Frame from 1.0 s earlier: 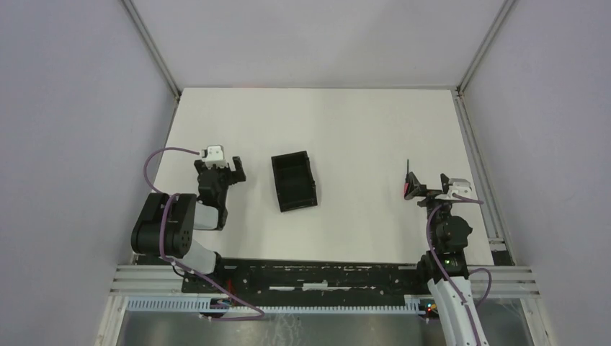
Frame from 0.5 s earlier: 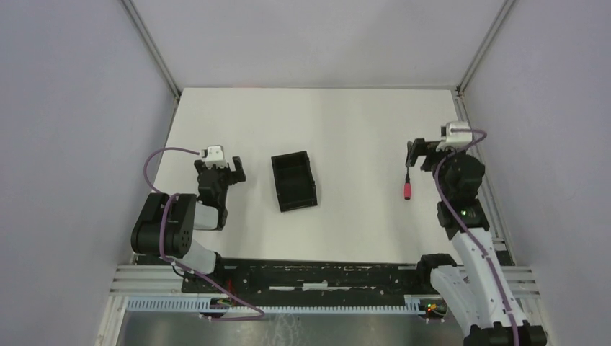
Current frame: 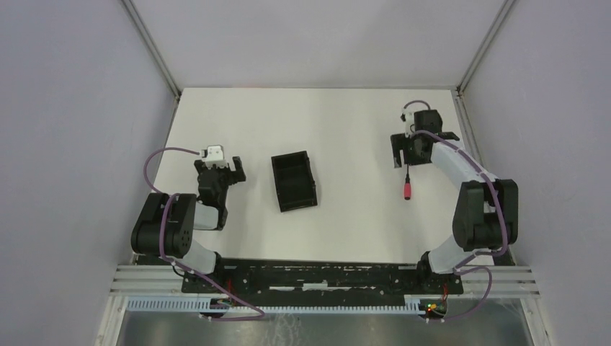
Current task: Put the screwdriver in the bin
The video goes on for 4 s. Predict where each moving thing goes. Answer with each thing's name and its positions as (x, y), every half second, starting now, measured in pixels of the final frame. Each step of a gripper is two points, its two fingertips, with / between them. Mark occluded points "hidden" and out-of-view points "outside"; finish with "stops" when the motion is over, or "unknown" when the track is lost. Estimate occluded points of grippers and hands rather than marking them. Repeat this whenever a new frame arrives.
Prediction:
red-handled screwdriver: (408, 181) (408, 181) (373, 159) (310, 157) (293, 181) (300, 187) stops
robot's right gripper: (396, 165)/(416, 162) (406, 184)/(406, 184) (407, 154)/(407, 154) (315, 162)/(316, 162) (290, 180)/(291, 180) (295, 188)/(302, 181) (284, 167)/(304, 151) (358, 159)/(385, 149) (389, 184)/(417, 180)

